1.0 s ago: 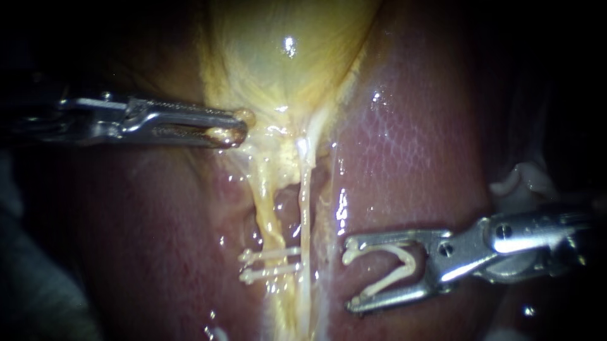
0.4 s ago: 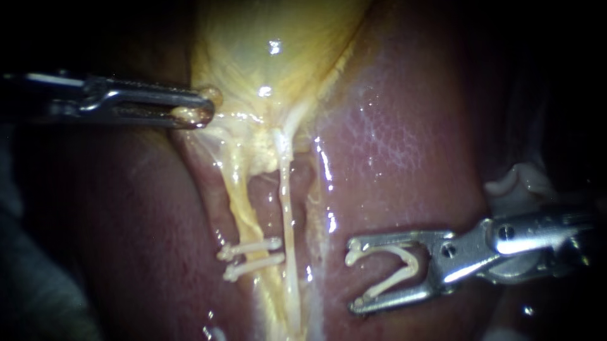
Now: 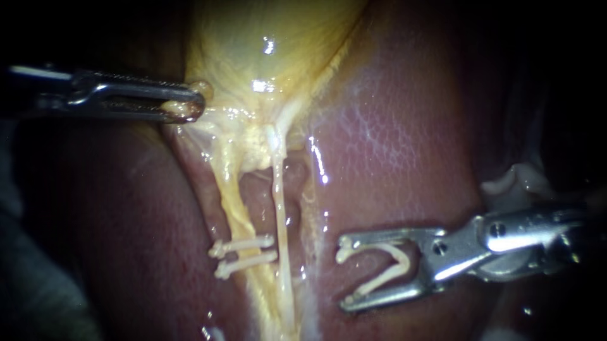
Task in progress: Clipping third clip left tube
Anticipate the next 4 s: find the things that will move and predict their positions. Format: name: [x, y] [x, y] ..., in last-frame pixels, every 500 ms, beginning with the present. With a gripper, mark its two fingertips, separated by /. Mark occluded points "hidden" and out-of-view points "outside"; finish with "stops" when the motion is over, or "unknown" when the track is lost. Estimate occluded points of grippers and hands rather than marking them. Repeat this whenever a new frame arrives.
white surgical clip: [375, 266] [312, 258] [280, 219] [281, 202] [267, 204] [240, 211] [230, 210] [226, 207] [223, 206]
right gripper: [340, 241]/[341, 305] [279, 237]/[279, 294] [251, 201]/[244, 248] [256, 187]/[249, 228] [241, 191]/[234, 229] [213, 198]/[209, 235] [199, 198]/[196, 235] [193, 195]/[192, 229] [189, 203]/[188, 216]

